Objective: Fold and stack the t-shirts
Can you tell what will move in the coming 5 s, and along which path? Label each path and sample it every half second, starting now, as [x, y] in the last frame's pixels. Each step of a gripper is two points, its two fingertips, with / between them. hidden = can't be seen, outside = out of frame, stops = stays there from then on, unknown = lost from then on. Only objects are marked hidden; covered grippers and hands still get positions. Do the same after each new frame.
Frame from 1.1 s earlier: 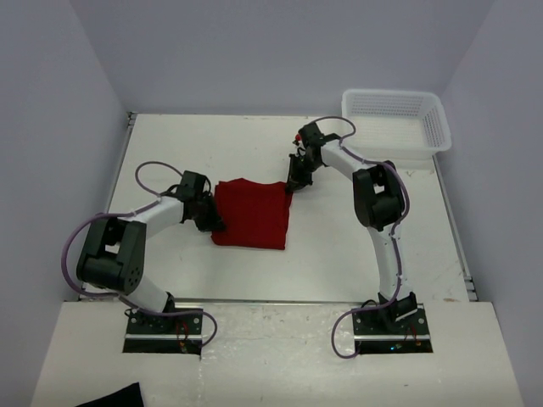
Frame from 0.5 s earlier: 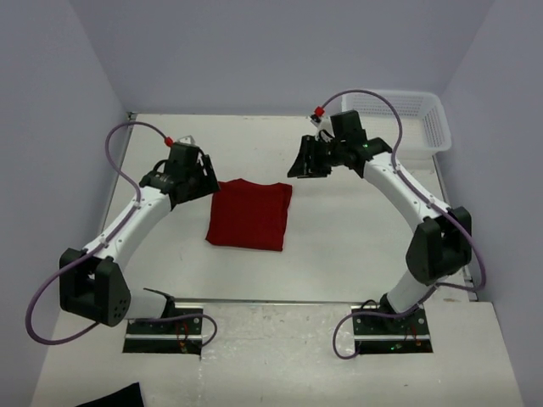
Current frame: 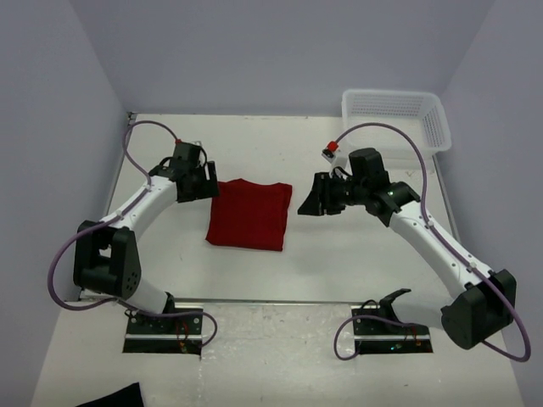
folded red t-shirt: [249, 215] [249, 215] [249, 215] [250, 215] [276, 219] [265, 207] [254, 196] [239, 183] [204, 162] [182, 152] [174, 148]
robot's left gripper: [195, 198]/[217, 194] [203, 206]/[223, 202] [212, 213]/[231, 209] [215, 213]/[234, 209] [248, 214]/[253, 213] [264, 210]/[264, 210] [247, 193]/[247, 193] [214, 174]/[214, 174] [184, 152]/[184, 152] [156, 149]/[156, 149] [145, 141]/[145, 141]
robot's right gripper: [299, 211]/[306, 209] [302, 222]/[309, 220] [303, 223]/[310, 221] [304, 222]/[311, 219] [305, 221]/[313, 219] [306, 222]/[314, 220] [307, 222]/[315, 220] [307, 230]/[315, 228] [314, 230]/[323, 228] [316, 233]/[325, 231] [320, 234]/[330, 232]

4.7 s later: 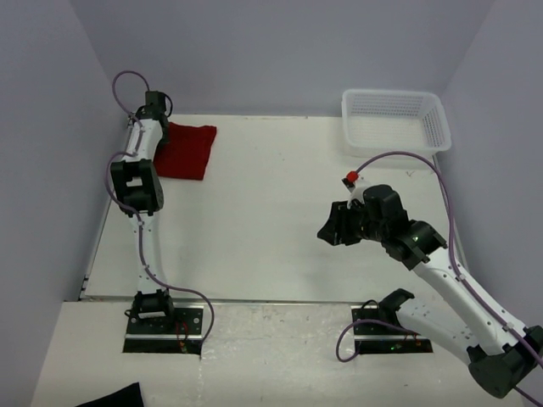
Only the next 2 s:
folded red t-shirt: [177, 150] [172, 146] [167, 142] [162, 140] [162, 140]
robot's left gripper: [153, 146]/[153, 146] [142, 137]/[142, 137] [142, 136]/[142, 136] [129, 133]/[146, 133] [120, 126]/[143, 124]

